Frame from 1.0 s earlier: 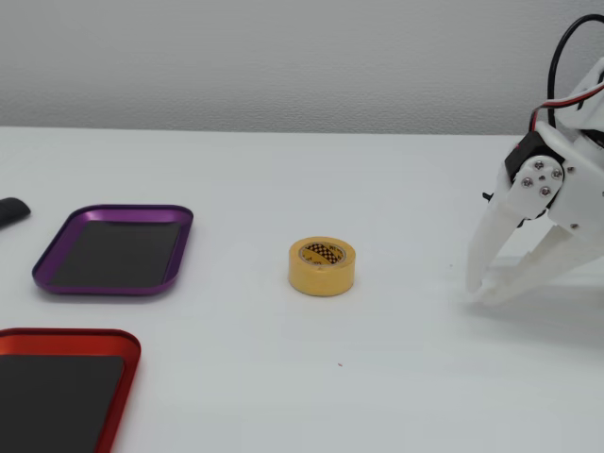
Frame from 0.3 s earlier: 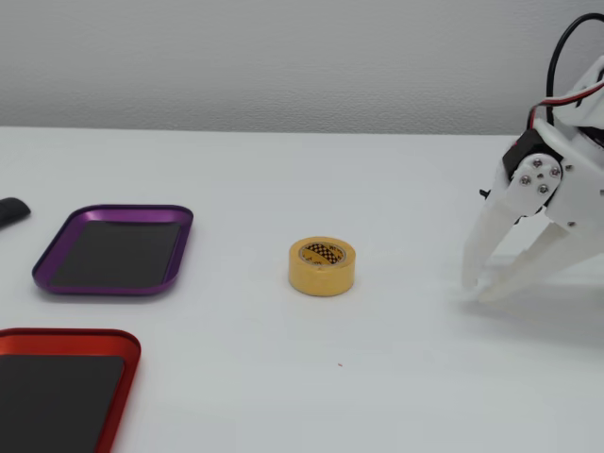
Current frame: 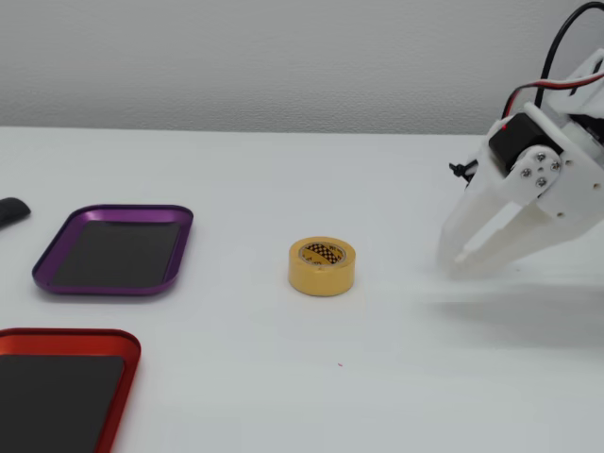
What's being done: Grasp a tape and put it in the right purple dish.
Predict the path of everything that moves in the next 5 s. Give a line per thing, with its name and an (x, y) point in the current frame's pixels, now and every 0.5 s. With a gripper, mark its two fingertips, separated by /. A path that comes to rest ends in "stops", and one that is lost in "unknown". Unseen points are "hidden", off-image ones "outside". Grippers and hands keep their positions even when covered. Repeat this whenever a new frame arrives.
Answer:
yellow tape roll: (322, 266) (322, 266) (322, 266) (321, 265) (320, 263) (321, 264) (321, 264) (321, 264) (321, 264) (338, 262) (283, 158)
white robot gripper: (442, 270)/(453, 277) (428, 238)/(465, 244) (326, 240)/(377, 243) (312, 243)/(375, 250) (299, 246)/(373, 258) (323, 261)/(399, 261) (310, 223)/(384, 234) (319, 247)/(394, 254) (322, 267)/(395, 275) (350, 268)/(373, 277) (311, 162)/(329, 174)

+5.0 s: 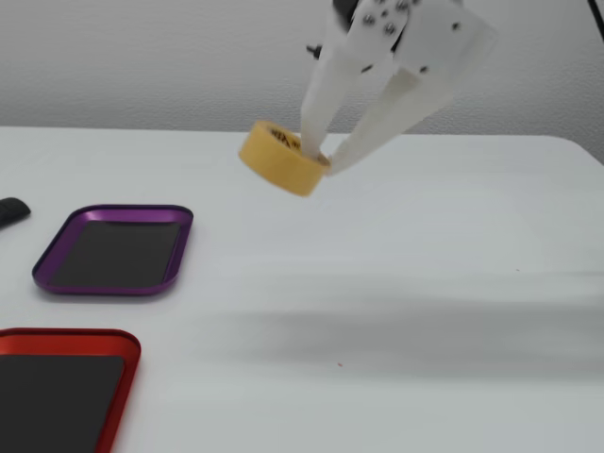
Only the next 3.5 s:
yellow tape roll: (283, 158) (163, 151) (117, 167) (126, 252) stops
white robot gripper: (311, 162)/(329, 174) (186, 163)/(199, 183) (138, 176)/(154, 191) (134, 172)/(166, 195) (189, 85)/(231, 118) (283, 155)/(315, 181) (377, 225)/(398, 243) (471, 295)/(481, 306)

